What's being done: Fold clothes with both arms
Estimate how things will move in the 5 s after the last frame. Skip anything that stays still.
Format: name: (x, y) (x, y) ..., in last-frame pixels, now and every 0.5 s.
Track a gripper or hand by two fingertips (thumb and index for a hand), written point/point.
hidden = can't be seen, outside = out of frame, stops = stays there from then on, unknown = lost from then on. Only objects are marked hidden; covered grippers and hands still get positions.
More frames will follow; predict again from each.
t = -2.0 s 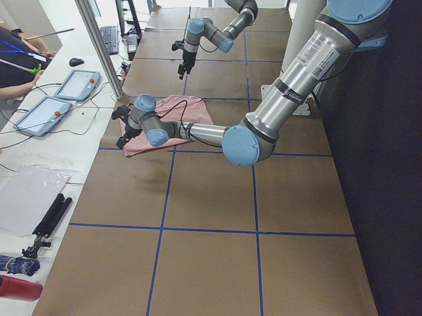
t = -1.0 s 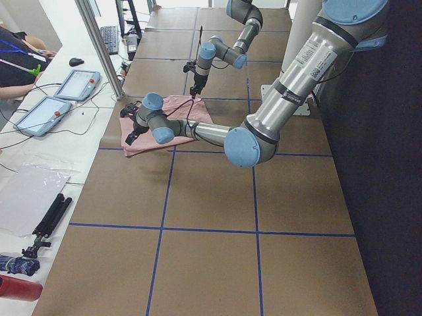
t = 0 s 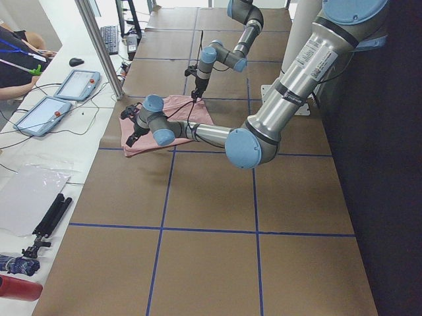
pink cloth: (166, 124) (166, 124) (166, 124) (166, 124) (168, 122) (183, 114) (197, 106) (201, 104) stops
robot's left gripper: (130, 146)/(142, 136) (131, 146)/(142, 136) (131, 146)/(142, 136) (131, 146)/(142, 136) (131, 146)/(142, 136) (131, 144)/(142, 134) (138, 136)/(148, 125) (175, 119)/(180, 105) (220, 109)/(221, 95) (242, 118)/(240, 108) (246, 121)/(244, 114)
robot's right gripper: (195, 103)/(200, 99) (195, 103)/(200, 99) (196, 103)/(200, 99) (197, 101)/(197, 101) (196, 99)/(197, 99) (211, 85)/(211, 85) (231, 82)/(231, 82) stops

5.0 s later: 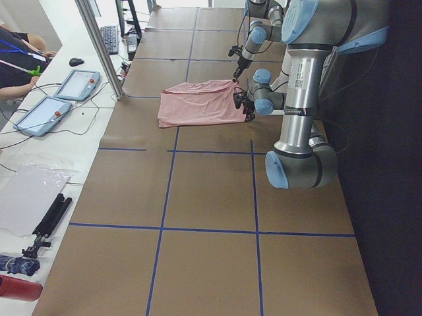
pink cloth: (201, 104) (201, 104) (201, 104) (201, 104) (201, 104) (201, 104) (201, 104) (201, 104) (206, 102) (213, 100) (220, 101)
robot's left gripper: (246, 121)/(244, 114) (246, 121)/(244, 114) (245, 122)/(244, 115) (246, 122)/(244, 116) (246, 122)/(244, 116) (247, 122)/(246, 117) (247, 122)/(246, 118) (247, 120)/(247, 120) (247, 116)/(247, 116) (259, 89)/(259, 88) (255, 80)/(255, 80)
robot's right gripper: (234, 83)/(234, 83) (234, 82)/(234, 82) (234, 82)/(234, 82) (234, 82)/(234, 82) (234, 82)/(234, 82) (234, 82)/(234, 82) (234, 82)/(234, 82) (234, 82)/(234, 82) (233, 81)/(233, 81) (245, 62)/(245, 62) (246, 58)/(246, 58)

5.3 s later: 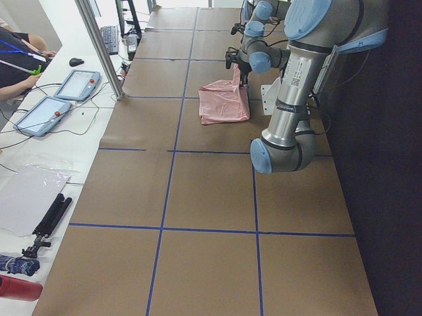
pink cloth: (225, 101) (221, 102) (218, 102) (214, 102) stops
robot's left gripper: (241, 87)/(241, 87) (216, 100)/(216, 99) (199, 111)/(199, 111) (189, 119)/(191, 112) (178, 117)/(185, 106) (154, 132)/(168, 122) (143, 182)/(161, 168) (164, 226)/(176, 205) (181, 232)/(190, 208) (181, 239)/(189, 215) (181, 241)/(189, 217)
robot's right gripper: (236, 64)/(237, 64) (216, 74)/(216, 74) (200, 83)/(200, 83) (188, 83)/(192, 78) (180, 70)/(184, 62) (178, 35)/(178, 27) (194, 9)/(192, 2) (211, 11)/(210, 5) (213, 9)/(213, 4) stops

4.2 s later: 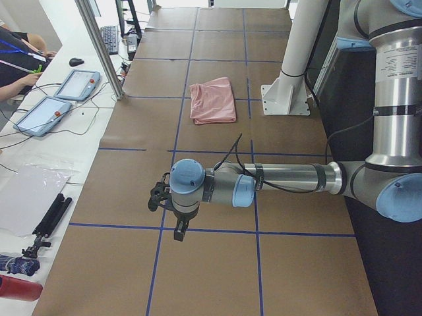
stick with green handle: (16, 66) (16, 66) (16, 66) (16, 66) (16, 66) (15, 65) (15, 65) (13, 63) (12, 59) (17, 46) (22, 32)
human hand on the left: (36, 74)/(42, 72) (36, 74)/(42, 72) (36, 74)/(42, 72) (36, 74)/(42, 72) (36, 74)/(42, 72) (37, 73)/(43, 72) (37, 73)/(43, 71) (37, 70)/(43, 70) (36, 68)/(43, 69) (35, 65)/(42, 68) (35, 63)/(42, 68)
robot's left gripper: (181, 235)/(189, 211) (180, 240)/(188, 216) (181, 241)/(189, 216) (180, 241)/(188, 216) (182, 242)/(189, 217) (182, 242)/(190, 218) (182, 242)/(190, 218) (183, 243)/(190, 218) (183, 243)/(190, 219) (182, 246)/(189, 221) (183, 247)/(190, 222)

